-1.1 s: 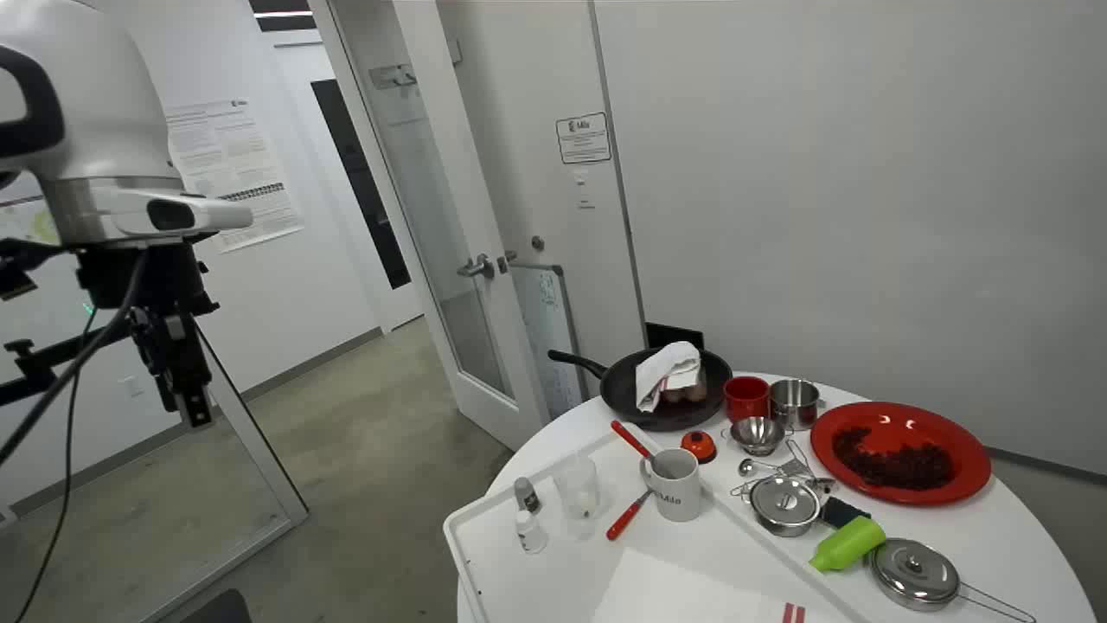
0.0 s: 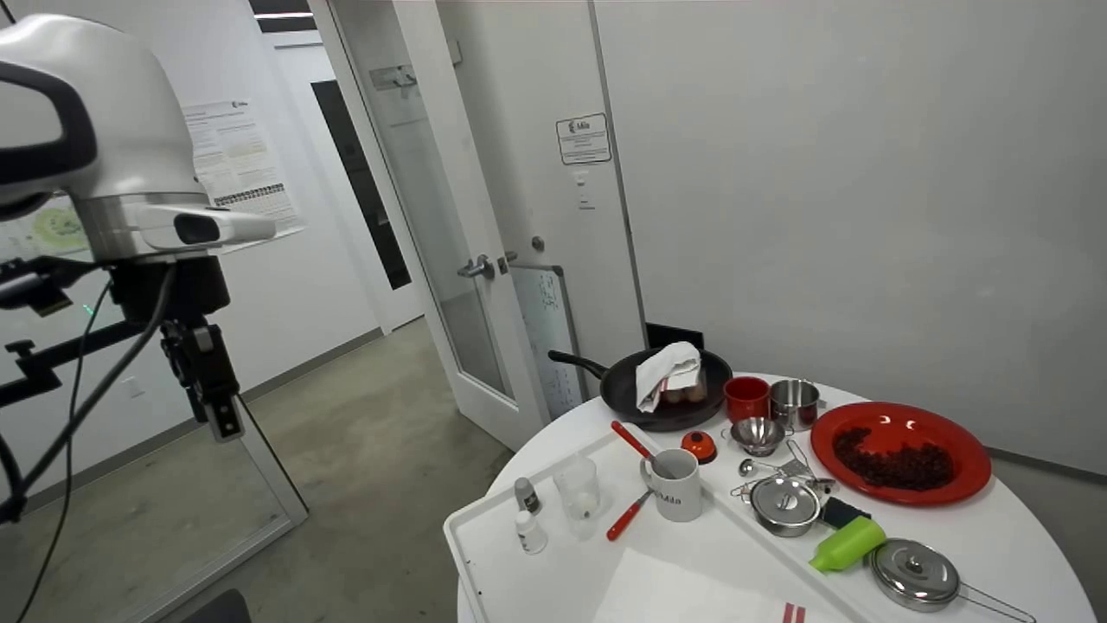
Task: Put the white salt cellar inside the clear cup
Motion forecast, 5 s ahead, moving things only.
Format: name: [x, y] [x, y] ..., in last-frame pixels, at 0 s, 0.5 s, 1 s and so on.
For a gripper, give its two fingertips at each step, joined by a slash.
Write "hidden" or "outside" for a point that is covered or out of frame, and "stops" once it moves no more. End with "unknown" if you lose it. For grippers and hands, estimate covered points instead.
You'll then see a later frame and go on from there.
gripper: [232, 441]/[215, 422] [338, 439]/[322, 424] [387, 451]/[370, 436] [396, 452]/[375, 439] [397, 462]/[378, 446] [439, 475]/[426, 455] [489, 499]/[479, 479] [506, 504]/[497, 485] [512, 502]/[509, 475] [513, 509]/[509, 482] [519, 544]/[517, 515]

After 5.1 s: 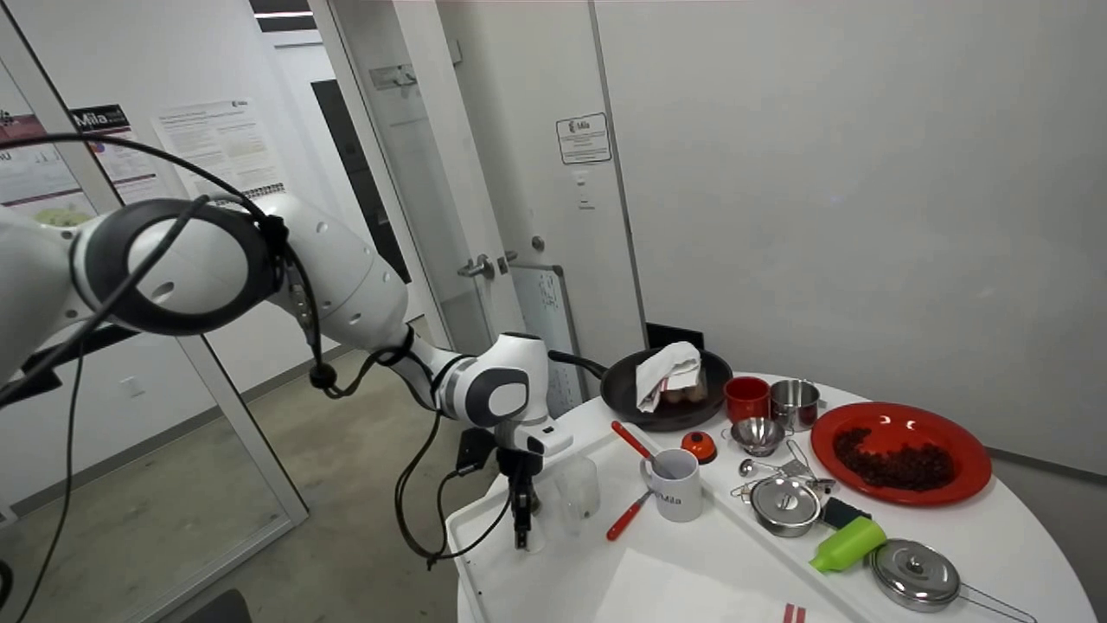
white salt cellar: [529, 531] [531, 531] [533, 528] [523, 495] [500, 471] [517, 463] [547, 462] [561, 467] [567, 469] [570, 479] [573, 488]
gripper: [520, 548]/[518, 519] [524, 542]/[522, 524] [524, 536]/[523, 522] [515, 502]/[511, 491] [496, 476]/[491, 466] [515, 459]/[509, 450] [543, 466]/[537, 458] [558, 471]/[553, 462] [563, 467]/[558, 458] [564, 483]/[556, 468] [565, 475]/[553, 456]

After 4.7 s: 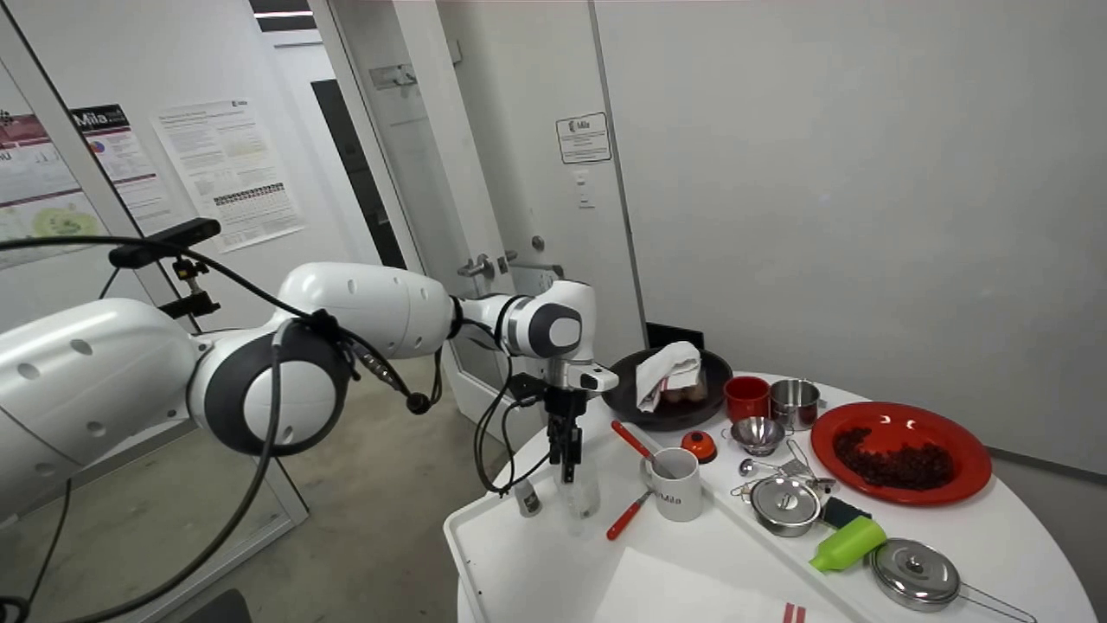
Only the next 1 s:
gripper: [567, 486]/[556, 467] [559, 450]/[543, 431] [553, 417]/[528, 401]

